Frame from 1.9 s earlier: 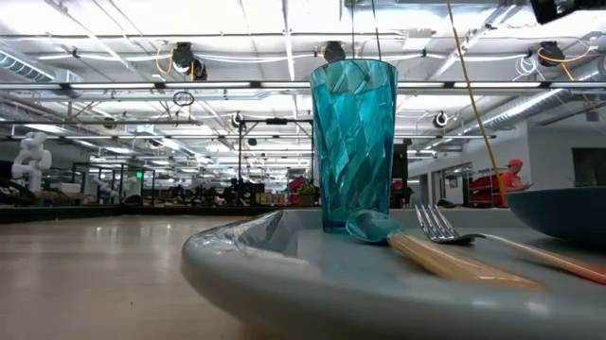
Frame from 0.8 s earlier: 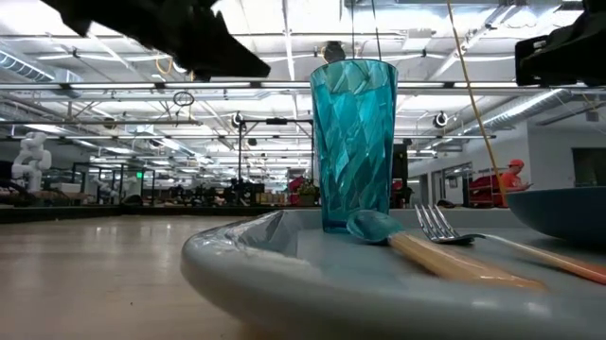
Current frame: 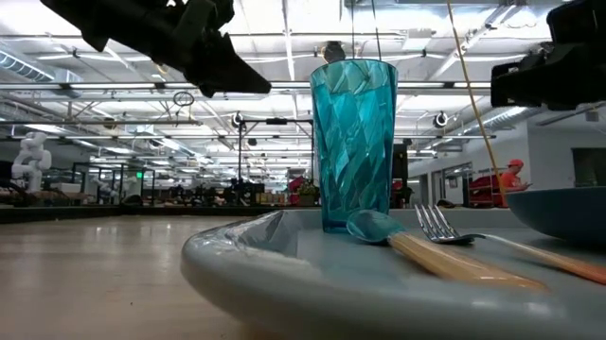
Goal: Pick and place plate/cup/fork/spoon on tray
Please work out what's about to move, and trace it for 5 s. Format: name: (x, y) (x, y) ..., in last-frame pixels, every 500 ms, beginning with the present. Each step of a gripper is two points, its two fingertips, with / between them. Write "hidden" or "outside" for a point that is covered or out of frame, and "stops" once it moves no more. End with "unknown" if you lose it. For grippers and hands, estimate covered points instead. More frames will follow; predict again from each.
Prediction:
robot's left gripper: (272, 87)/(272, 86) (266, 81)/(266, 80) (229, 91)/(229, 90) (192, 106)/(192, 105) (181, 99)/(180, 98) (175, 73)/(174, 72) (165, 69)/(164, 68) (158, 62)/(158, 61) (152, 61)/(152, 61) (147, 75)/(146, 74) (148, 77)/(147, 76)
robot's right gripper: (498, 80)/(498, 80) (513, 67)/(513, 67) (509, 74)/(509, 74) (495, 82)/(495, 82) stops

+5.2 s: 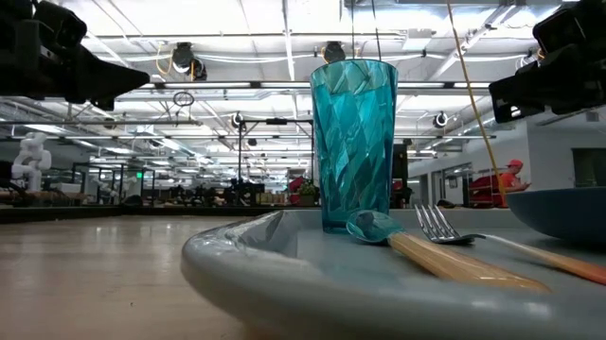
robot's right gripper: (497, 85)/(496, 85) (515, 45)/(515, 45) (517, 42)/(517, 42) (508, 68)/(508, 68) stops

